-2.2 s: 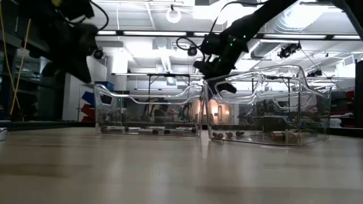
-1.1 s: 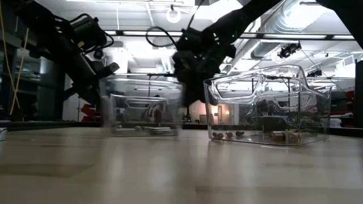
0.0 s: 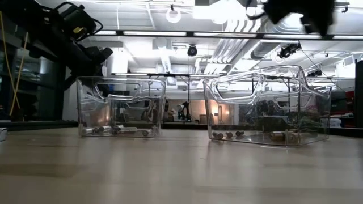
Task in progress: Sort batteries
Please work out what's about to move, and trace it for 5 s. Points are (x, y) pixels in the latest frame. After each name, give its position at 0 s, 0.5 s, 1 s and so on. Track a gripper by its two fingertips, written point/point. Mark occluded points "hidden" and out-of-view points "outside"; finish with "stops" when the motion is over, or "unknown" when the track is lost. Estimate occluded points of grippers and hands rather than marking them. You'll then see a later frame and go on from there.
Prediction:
clear bin with silver batteries: (121, 107) (128, 107) (134, 107) (142, 107) (152, 107) (158, 107) (156, 107) (154, 106) (149, 106) (143, 107) (143, 107)
clear bin with copper-black batteries: (267, 107) (267, 107) (267, 107) (251, 107) (245, 108) (252, 108) (254, 107) (255, 107) (250, 107) (238, 108) (238, 108)
robot's left gripper: (109, 91)/(109, 91) (84, 108)/(84, 108) (100, 114)/(100, 114) (112, 121)/(112, 121) (127, 108)/(127, 108) (124, 110)/(124, 110) (112, 117)/(112, 117) (109, 117)/(109, 117) (114, 114)/(114, 114) (113, 114)/(113, 114) (133, 46)/(133, 46)
robot's right gripper: (321, 36)/(321, 36) outside outside (308, 116)/(308, 116) (264, 109)/(264, 109) (261, 107)/(261, 107) (264, 107)/(264, 107) (320, 99)/(320, 99) (315, 78)/(315, 78) (295, 83)/(295, 83) (262, 60)/(262, 60)

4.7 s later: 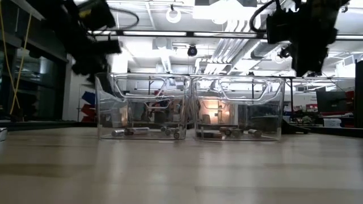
robot's left gripper: (115, 100)/(115, 100) (128, 36)/(128, 36) (115, 62)/(115, 62) (114, 63)/(114, 63) (114, 63)/(114, 63) (102, 68)/(102, 68) (96, 53)/(96, 53) stops
robot's right gripper: (300, 77)/(300, 77) (242, 45)/(242, 45) (243, 43)/(243, 43) (254, 54)/(254, 54) (270, 95)/(270, 95) (278, 80)/(278, 80) (283, 34)/(283, 34) (281, 45)/(281, 45) (281, 49)/(281, 49) stops

